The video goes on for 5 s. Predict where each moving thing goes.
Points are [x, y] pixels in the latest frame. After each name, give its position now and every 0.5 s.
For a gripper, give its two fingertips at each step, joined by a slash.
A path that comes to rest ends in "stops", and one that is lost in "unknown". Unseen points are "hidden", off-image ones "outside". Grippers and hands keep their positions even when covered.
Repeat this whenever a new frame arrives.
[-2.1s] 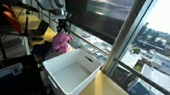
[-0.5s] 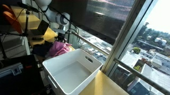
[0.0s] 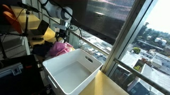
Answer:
gripper: [64, 45]/[57, 42] [61, 41]/[52, 39] [73, 36]/[61, 34] [80, 37]/[68, 34] [80, 37]/[68, 34] [80, 37]/[68, 34] [79, 37]/[67, 34] [64, 42]/[53, 42] [55, 37]/[46, 39] [59, 39]/[51, 42] [58, 50]/[51, 52]

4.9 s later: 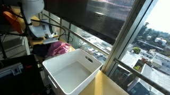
pink cloth: [59, 49] [59, 49] [58, 48] [57, 49] [57, 48] [56, 49] [56, 50] [55, 50] [56, 50] [57, 50] [58, 49]
dark teal garment: [43, 49] [43, 50] [43, 49] [42, 49] [42, 48] [45, 42] [47, 37] [50, 32] [49, 31] [56, 32] [63, 47]
white towel: hidden hidden hidden [54, 44] [53, 41] [56, 29] [58, 18] [61, 7] [64, 1] [78, 4] [83, 13]
gripper: [58, 48]/[51, 50] [57, 51]/[53, 52] [54, 51]/[53, 51] [51, 45]/[51, 45] [51, 40]/[51, 40] [53, 28]/[53, 28] [58, 11]/[58, 11] outside outside outside outside

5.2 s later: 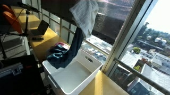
pink cloth: [59, 49] [59, 49] [59, 49] [59, 49] [59, 49] [59, 49] [59, 49] [59, 50] [60, 50] [64, 49] [69, 45]
dark teal garment: [65, 54] [62, 58] [60, 60] [61, 59] [61, 59] [61, 59] [61, 59] [61, 60] [61, 60] [61, 60] [63, 58]
white towel: [85, 17] [80, 35] [73, 59] [71, 72] stops
pale pink cloth: [66, 49] [66, 49] [66, 49] [66, 49] [66, 49] [66, 49] [66, 49] [66, 50] [67, 50] [69, 50] [74, 49]
lilac patterned cloth: [51, 54] [51, 54] [51, 54] [51, 54] [51, 54] [51, 54] [51, 54] [51, 54] [52, 53] [54, 53] [57, 52]
gripper: [89, 7]/[89, 7] [84, 27]/[84, 27] [78, 40]/[74, 40] [76, 42]/[67, 42] [66, 41]/[57, 43] [63, 45]/[55, 47] [64, 50]/[55, 52] [62, 55]/[56, 56] [61, 55]/[59, 55] [65, 52]/[63, 52] [70, 46]/[68, 46]

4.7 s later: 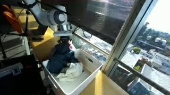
pink cloth: [66, 48] [71, 43] [75, 30] [82, 17] [90, 7] [99, 1] [102, 3] [98, 25] [89, 40] [80, 55] [78, 59]
dark teal garment: [62, 59] [65, 56] [66, 50] [68, 45] [72, 42] [74, 40] [78, 45] [79, 54] [76, 64] [73, 74] [73, 76]
white towel: [71, 72] [72, 74] [72, 75] [72, 75] [73, 76] hidden hidden hidden hidden hidden hidden
pale pink cloth: [71, 49] [76, 48] [79, 39] [86, 32] [94, 26] [101, 19] [103, 26] [101, 43] [95, 54] [88, 65] [87, 68]
lilac patterned cloth: [55, 52] [58, 51] hidden hidden hidden hidden hidden hidden hidden [66, 63] [66, 63]
gripper: [68, 49]/[66, 50] [72, 42]/[69, 43] [74, 31]/[71, 32] [80, 16]/[77, 17] [87, 5]/[83, 7] outside outside/[91, 2] [96, 22]/[92, 24] [86, 46]/[83, 47] [82, 54]/[77, 54] [83, 51]/[73, 51]

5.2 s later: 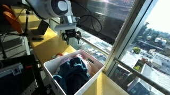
red plush radish with green leaves: [60, 56] [60, 56] [60, 56] [60, 56] [60, 56] [60, 57] [59, 57] [61, 53] [66, 49] [73, 47] [72, 46]
gripper: [79, 44]/[69, 45] [64, 41]/[56, 42] [66, 51]/[59, 51] [66, 55]/[58, 55] [66, 58]/[58, 57] [63, 59]/[59, 59] [62, 59]/[61, 59] [62, 54]/[61, 54] [67, 41]/[66, 41] [75, 40]/[74, 40] [67, 55]/[66, 55]

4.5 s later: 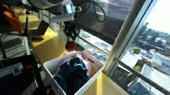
red plush radish with green leaves: [74, 47] [72, 45] [71, 44] [69, 43] [66, 49] [62, 61] [60, 66] [58, 65] [53, 68] stops
gripper: [76, 40]/[74, 41] [67, 56]/[66, 55] [68, 52]/[66, 52] [72, 35]/[71, 35] [69, 42]/[68, 42] [63, 57]/[62, 57] [61, 64]/[58, 64] [66, 58]/[57, 58] [65, 45]/[54, 45] [58, 42]/[47, 42] [58, 42]/[47, 42]

